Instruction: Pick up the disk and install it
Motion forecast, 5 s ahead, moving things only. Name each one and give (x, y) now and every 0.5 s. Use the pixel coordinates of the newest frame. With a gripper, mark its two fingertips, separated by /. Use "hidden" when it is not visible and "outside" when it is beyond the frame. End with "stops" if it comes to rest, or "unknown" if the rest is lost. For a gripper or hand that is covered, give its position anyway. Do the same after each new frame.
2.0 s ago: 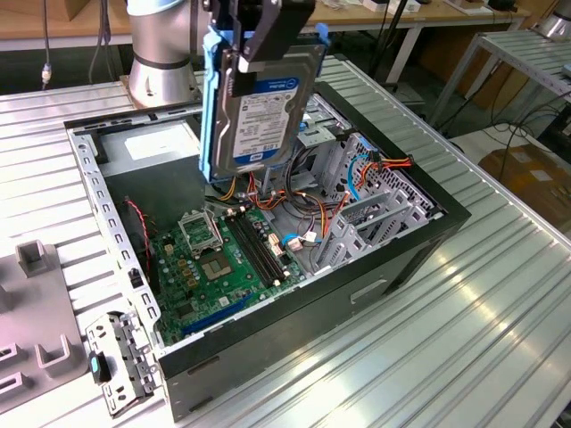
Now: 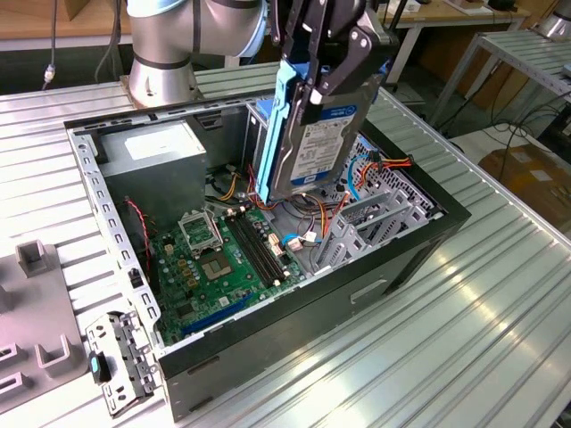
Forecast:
hard drive in blue caddy: (317, 132) (322, 137) (327, 142) (328, 143) (332, 144) (342, 146) (354, 148) (368, 150) (381, 152) stops
gripper: (293, 104)/(309, 121) (302, 114)/(318, 131) (302, 114)/(318, 132) (302, 115)/(319, 132) (303, 115)/(319, 132) (314, 117)/(331, 134) (330, 119)/(347, 136) (348, 120)/(364, 136) (366, 122)/(382, 138) (371, 123)/(388, 138) (371, 123)/(388, 139)

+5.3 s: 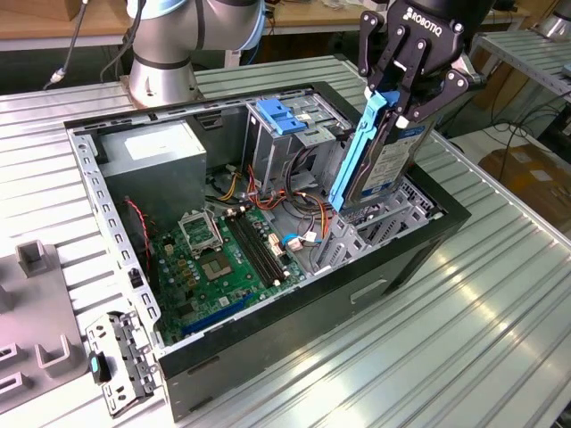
hard drive in blue caddy: (385, 152) (388, 154) (391, 156) (393, 159) (395, 162) (394, 165) (393, 167) (392, 170) (391, 172) (390, 175) (387, 180)
gripper: (371, 123)/(388, 139) (372, 124)/(388, 139) (376, 127)/(392, 142) (381, 129)/(397, 144) (383, 133)/(399, 147) (382, 136)/(399, 150) (381, 138)/(398, 152) (380, 141)/(396, 155) (378, 144)/(395, 158) (377, 147)/(392, 162) (374, 154)/(389, 168)

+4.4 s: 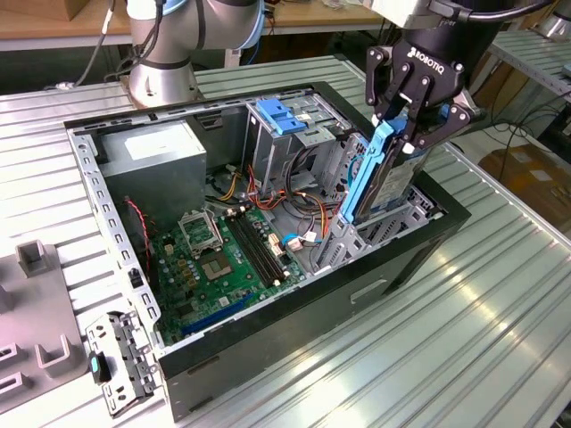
hard drive in blue caddy: (391, 174) (388, 179) (384, 186) (379, 193) (365, 223) (362, 229) stops
gripper: (377, 147)/(393, 161) (374, 152)/(390, 167) (374, 154)/(389, 168) (374, 154)/(389, 168) (370, 155)/(389, 174) (369, 165)/(383, 178) (372, 178)/(373, 178) (370, 185)/(370, 185) stops

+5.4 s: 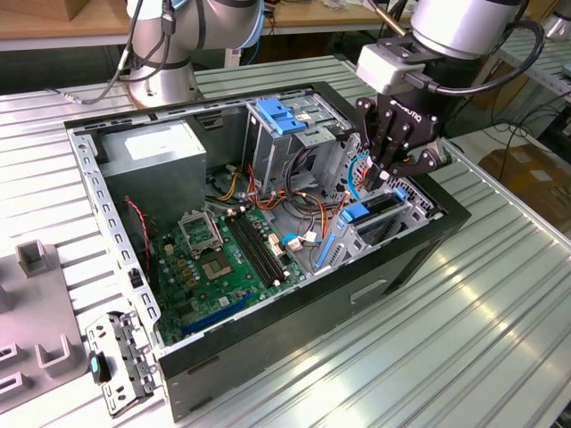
gripper: (373, 184)/(374, 184) (379, 182)/(379, 182) (381, 181)/(381, 181) (389, 178)/(389, 178) (393, 176)/(394, 177) (394, 176)/(395, 176) (395, 173)/(395, 173) (397, 171)/(397, 171) (400, 169)/(400, 169) (403, 166)/(404, 166) (406, 164)/(406, 164)

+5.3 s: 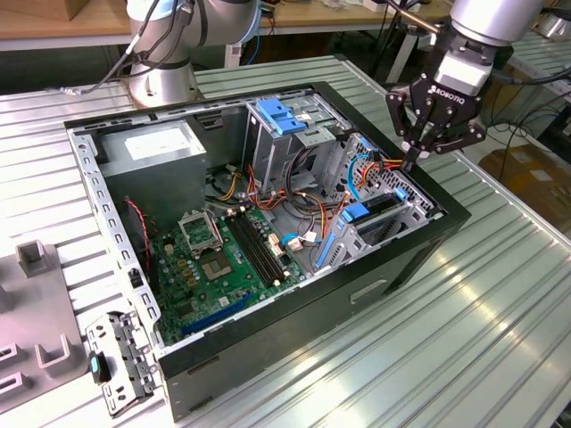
gripper: (407, 163)/(407, 163) (407, 163)/(408, 163) (408, 163)/(409, 163) (410, 160)/(411, 160) (414, 156)/(414, 156) (412, 154)/(417, 155) (410, 155)/(420, 158) (407, 156)/(422, 160) (409, 158)/(419, 160) stops

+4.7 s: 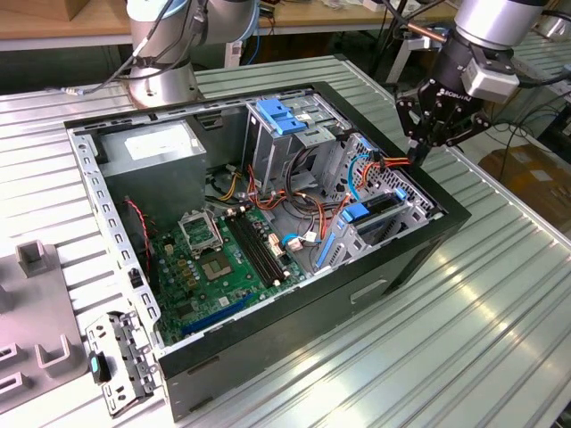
gripper: (413, 157)/(417, 158) (412, 157)/(416, 158) (408, 159)/(413, 160) (407, 159)/(411, 161) (405, 160)/(409, 161) (405, 160)/(409, 162) (402, 161)/(406, 163) (401, 162)/(405, 164) stops

